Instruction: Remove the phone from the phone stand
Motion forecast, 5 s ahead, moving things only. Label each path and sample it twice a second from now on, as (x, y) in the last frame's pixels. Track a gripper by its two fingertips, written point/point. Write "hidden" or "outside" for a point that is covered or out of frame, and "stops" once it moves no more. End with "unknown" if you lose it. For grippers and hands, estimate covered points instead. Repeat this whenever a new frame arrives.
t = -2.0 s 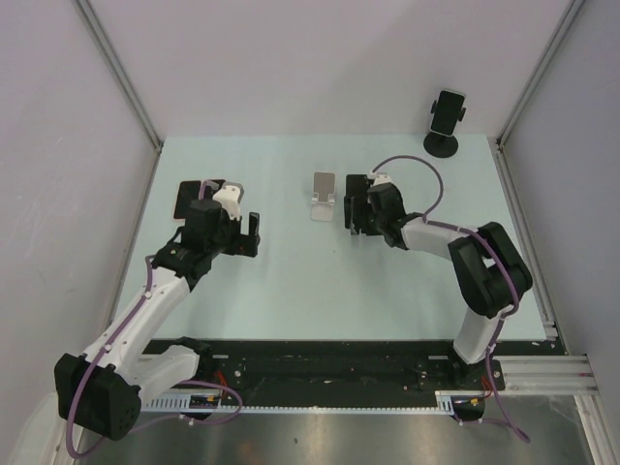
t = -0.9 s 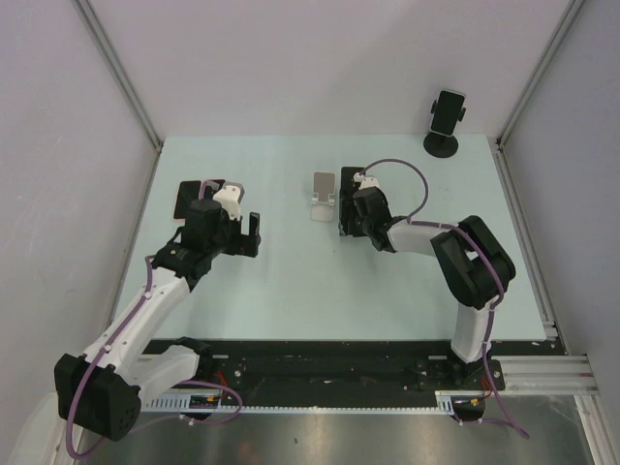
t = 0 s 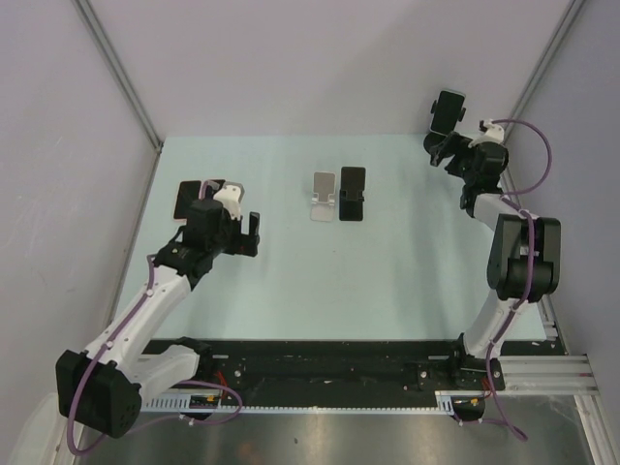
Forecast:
phone in light blue case: (448, 112) (447, 112) (447, 112) (438, 127) (428, 144) (392, 186) (352, 233) (328, 245) stops
black round-base phone stand: (444, 131) (444, 131) (444, 131) (436, 148) (426, 167) (395, 207) (359, 251) (338, 259) stops
robot's left gripper: (225, 232)/(258, 238) (227, 235)/(259, 242) (229, 236)/(261, 244) (230, 236)/(262, 244) (230, 229)/(262, 237) (230, 222)/(263, 232) (233, 221)/(265, 232) (236, 223)/(268, 235) stops
robot's right gripper: (433, 148)/(459, 156) (442, 127)/(466, 125) (444, 105)/(466, 98) (446, 106)/(448, 105) (435, 127)/(438, 126) (401, 171)/(404, 170) (354, 221)/(357, 219) (324, 238)/(326, 236) (321, 243)/(329, 236) (327, 237)/(355, 215) (376, 218)/(408, 209)

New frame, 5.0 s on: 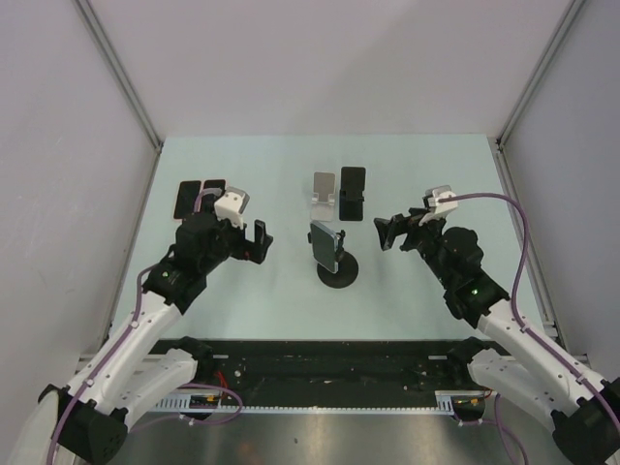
phone in light blue case: (325, 246) (325, 246) (325, 244) (325, 236) (325, 232) (327, 231) (328, 231) (329, 236) stops
robot's left gripper: (240, 225)/(272, 237) (261, 234)/(293, 245) (278, 233)/(309, 244) (283, 217)/(315, 226) (278, 206)/(312, 214) (304, 217)/(339, 224) (315, 219)/(341, 224) (331, 225)/(334, 226) (322, 227)/(337, 235) (325, 230)/(340, 237) (333, 233)/(335, 235)
robot's right gripper: (376, 219)/(408, 209) (372, 235)/(402, 224) (363, 246)/(390, 233) (342, 268)/(366, 249) (346, 263)/(372, 245) (352, 257)/(380, 242) (357, 258)/(385, 244) (356, 258)/(383, 244) (353, 260)/(379, 245) (349, 261)/(374, 245) (339, 262)/(364, 245)

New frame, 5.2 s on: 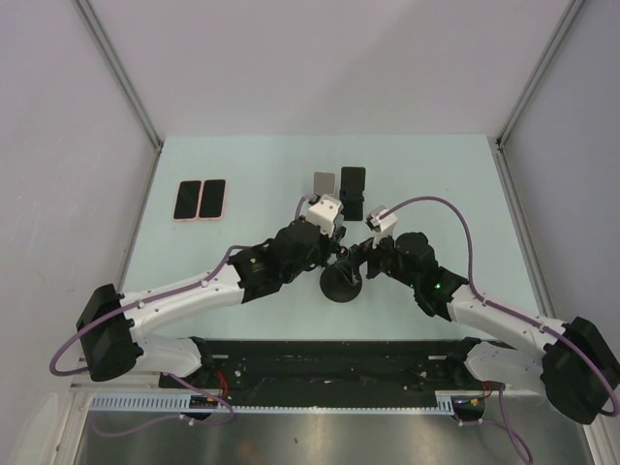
phone in light blue case: (330, 241) (331, 242) (329, 244) (328, 246) (326, 250) (325, 254) (324, 255) (323, 257) (319, 256) (320, 253) (318, 261)
black round-base phone stand: (340, 268) (339, 271) (335, 276) (340, 280) (343, 284) (343, 287) (344, 288) (345, 290) (344, 288) (344, 287) (342, 292)
robot's left gripper: (331, 236)/(334, 238) (331, 239)/(334, 241) (328, 240)/(330, 241) (325, 240)/(327, 242) (321, 243)/(324, 245) (320, 245)/(323, 246) (322, 245)/(324, 247) (316, 249)/(319, 250) (313, 247)/(316, 248) (320, 242)/(323, 243) (317, 238)/(328, 241)
robot's right gripper: (335, 262)/(358, 245) (323, 263)/(338, 250) (325, 260)/(332, 254) (327, 262)/(333, 255) (325, 268)/(331, 260) (324, 269)/(329, 261) (329, 267)/(334, 259) (322, 276)/(327, 267) (317, 272)/(323, 264) (317, 269)/(324, 261) (319, 276)/(325, 267)

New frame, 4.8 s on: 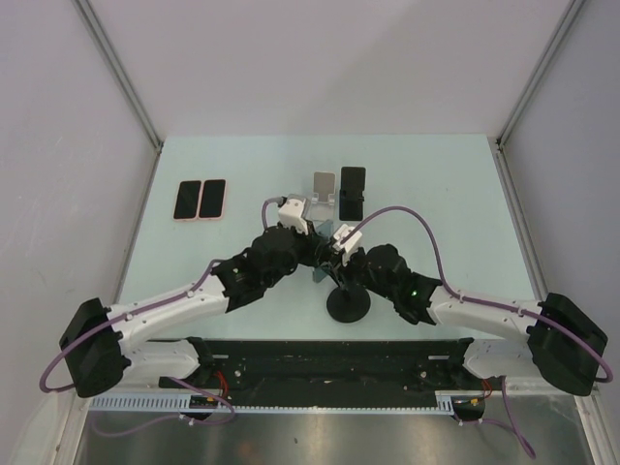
phone in light blue case: (323, 252) (316, 266) (316, 266) (317, 266) (315, 268) (308, 246) (307, 243) (314, 251) (323, 257) (326, 258) (329, 258)
black round-base phone stand: (345, 287) (341, 295) (341, 296) (341, 297) (340, 297) (333, 276) (327, 274) (328, 281) (332, 287) (337, 284) (343, 281)
robot's left gripper: (324, 237)/(326, 238) (307, 237)/(323, 241) (314, 242)/(324, 245) (322, 240)/(325, 241) (327, 235)/(330, 236) (310, 224)/(314, 225) (302, 233)/(305, 234) (314, 239)/(319, 241) (312, 235)/(334, 243) (293, 228)/(324, 242) (276, 227)/(307, 242)
robot's right gripper: (321, 267)/(327, 260) (316, 283)/(321, 274) (316, 282)/(321, 274) (317, 284)/(322, 275) (317, 285)/(321, 276) (313, 258)/(317, 249) (306, 264)/(310, 252) (319, 264)/(339, 237) (324, 279)/(348, 255) (329, 276)/(353, 253) (336, 271)/(360, 245)

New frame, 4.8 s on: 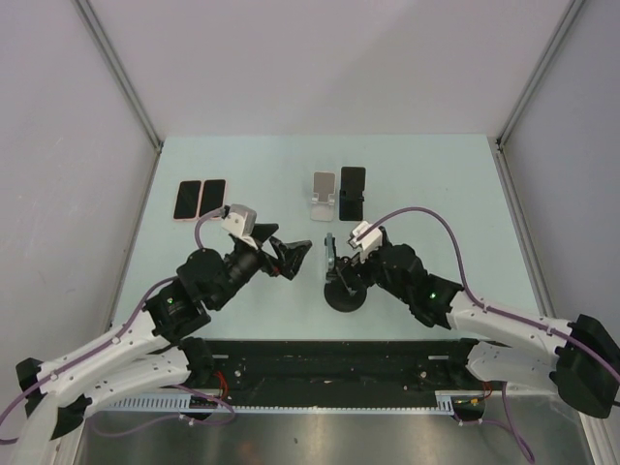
phone in light blue case: (329, 258) (329, 258) (325, 258) (327, 258) (334, 259) (337, 265) (338, 269) (338, 271) (338, 273) (338, 275) (337, 278)
robot's left gripper: (278, 225)/(309, 240) (276, 229)/(306, 245) (260, 228)/(293, 241) (249, 234)/(283, 244) (269, 236)/(298, 257) (305, 243)/(319, 274) (315, 249)/(322, 280) (317, 254)/(322, 280) (320, 261)/(323, 281) (323, 263)/(324, 277) (322, 270)/(323, 277)
robot's right gripper: (337, 270)/(361, 247) (342, 276)/(366, 250) (310, 256)/(339, 238) (319, 251)/(327, 247) (333, 243)/(334, 241) (334, 259)/(334, 257) (330, 263)/(333, 251) (326, 265)/(329, 257) (327, 265)/(328, 261) stops

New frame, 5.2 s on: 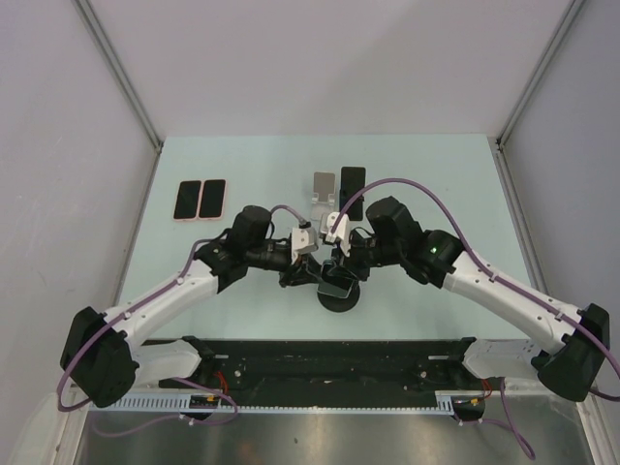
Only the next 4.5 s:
phone in light blue case: (335, 281) (330, 281) (331, 280) (331, 282) (331, 284) (331, 286) (328, 289) (327, 289) (331, 287) (354, 305)
black round-base phone stand: (338, 288) (328, 287) (327, 287) (329, 288) (330, 289) (331, 290) (328, 294) (328, 295) (331, 287) (340, 267)
robot's left gripper: (322, 271)/(322, 278) (318, 269)/(318, 276) (319, 266)/(319, 276) (301, 244)/(309, 271) (315, 255)/(319, 289) (319, 274)/(320, 285) (314, 280)/(314, 286) (314, 280)/(313, 286) (309, 269)/(311, 280) (283, 241)/(296, 259)
robot's right gripper: (330, 271)/(330, 268) (330, 270)/(331, 266) (329, 271)/(330, 268) (333, 280)/(333, 276) (330, 281)/(330, 277) (328, 281)/(328, 277) (324, 284)/(324, 280) (325, 285)/(325, 281) (325, 282)/(325, 278) (346, 310)/(345, 307)

